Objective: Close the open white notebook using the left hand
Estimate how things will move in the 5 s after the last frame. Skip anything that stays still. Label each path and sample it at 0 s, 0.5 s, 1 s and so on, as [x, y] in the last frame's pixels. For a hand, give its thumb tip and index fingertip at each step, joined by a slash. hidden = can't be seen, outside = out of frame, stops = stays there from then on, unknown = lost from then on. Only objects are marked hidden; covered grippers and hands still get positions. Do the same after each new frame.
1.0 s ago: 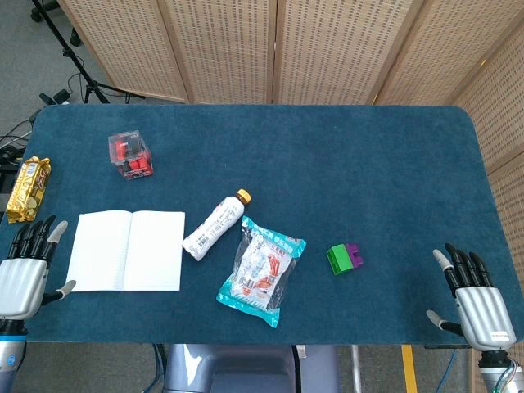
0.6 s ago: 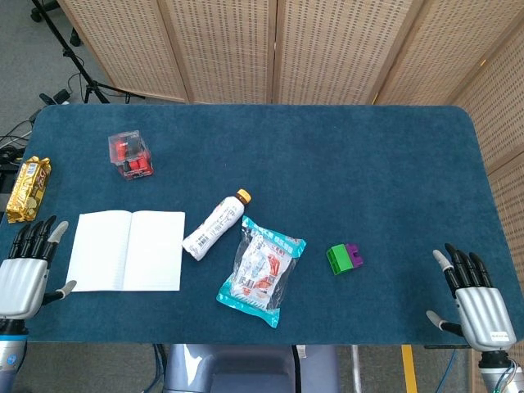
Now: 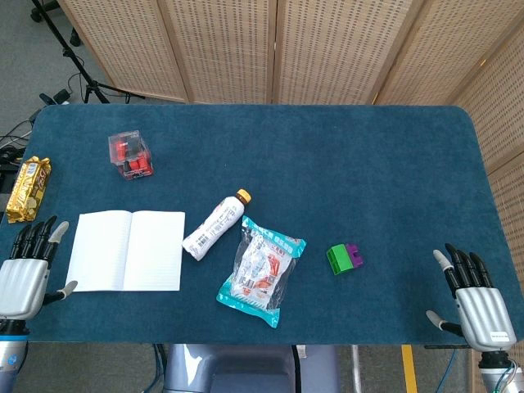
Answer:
white notebook: [127, 251] [127, 251] [127, 251] [127, 251] [127, 251] [127, 251] [127, 251] [127, 251] [129, 249] [132, 238] [146, 237]
left robot hand: [76, 282]/[67, 222] [84, 291]/[80, 232] [84, 298]/[86, 240] [82, 298]/[86, 243] [86, 295]/[90, 242] [91, 294]/[96, 242] [91, 294]/[96, 242] [90, 293]/[95, 241] [89, 288]/[95, 240] [92, 273]/[98, 233] [107, 269]/[110, 228]

